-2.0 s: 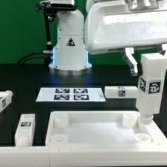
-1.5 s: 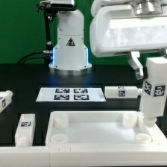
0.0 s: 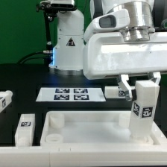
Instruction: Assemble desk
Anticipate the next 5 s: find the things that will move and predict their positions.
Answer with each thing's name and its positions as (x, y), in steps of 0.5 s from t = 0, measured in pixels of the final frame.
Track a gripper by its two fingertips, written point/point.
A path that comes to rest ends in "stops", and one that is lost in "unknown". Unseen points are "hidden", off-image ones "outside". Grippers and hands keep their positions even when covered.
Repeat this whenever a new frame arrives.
white desk leg: (144, 111) (144, 111) (145, 111) (145, 111) (146, 110) (144, 111) (145, 111) (149, 111) (151, 111) (149, 111) (147, 111)
white desk top: (94, 130) (94, 130) (94, 130) (95, 129) (99, 129) stops
gripper: (136, 99)/(150, 98) (127, 100)/(158, 97) (132, 101)/(164, 96) (138, 102)/(164, 97) (138, 102)/(154, 100) (138, 101)/(153, 103) (141, 101)/(151, 104) (142, 89)/outside (136, 94)/outside (145, 93)/(162, 91) (141, 93)/(158, 93)

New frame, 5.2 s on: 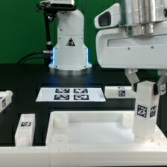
gripper: (142, 92)/(156, 93) (149, 91)/(154, 94) (144, 91)/(163, 95) (139, 90)/(166, 95) (134, 93)/(164, 97) (132, 93)/outside (142, 92)/(158, 93) (146, 92)/(155, 96) (144, 92)/(160, 95) (135, 90)/outside (131, 94)/(165, 89)

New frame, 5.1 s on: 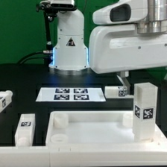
gripper: (133, 94)/(163, 90) (139, 92)/(156, 93) (137, 91)/(151, 93) (138, 91)/(145, 93) (133, 88)/(161, 91) (130, 90)/(166, 90) (133, 93)/(162, 93) (142, 92)/(156, 94) (145, 92)/(156, 95) (150, 92)/(158, 96) (139, 94)/outside

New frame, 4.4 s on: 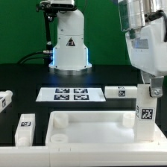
gripper: (151, 92)/(156, 95) (140, 94)/outside (134, 97)/outside (134, 101)/(166, 102) (139, 100)/(153, 103) (141, 99)/(150, 103) (147, 99)/(148, 104) (145, 95)/(152, 105) (149, 75)/(163, 82) (148, 76)/(163, 83) (134, 72)/(154, 77)

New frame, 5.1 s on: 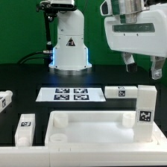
gripper: (134, 72)/(154, 77) (117, 76)/(128, 81) (117, 80)/(127, 85) (115, 83)/(123, 88) (110, 84)/(115, 88) (110, 85)/(115, 89) (106, 87)/(108, 92) (107, 85)/(108, 89) (107, 87)/(108, 92) (109, 89)/(110, 95) (108, 90)/(108, 93)

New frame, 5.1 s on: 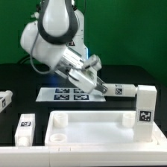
white desk leg: (120, 90) (110, 86) (101, 84) (95, 91) (72, 94) (79, 99) (96, 84) (88, 83) (87, 80) (92, 80) (92, 86)
gripper: (105, 88)/(106, 90) (92, 66)/(93, 67) (82, 74)/(84, 74) (88, 82)/(92, 82) (57, 80)/(62, 80) (61, 89)/(65, 89) (75, 86)/(80, 86) (72, 75)/(81, 74) (81, 74)/(92, 73) (90, 75)/(102, 74) (84, 89)/(95, 88)

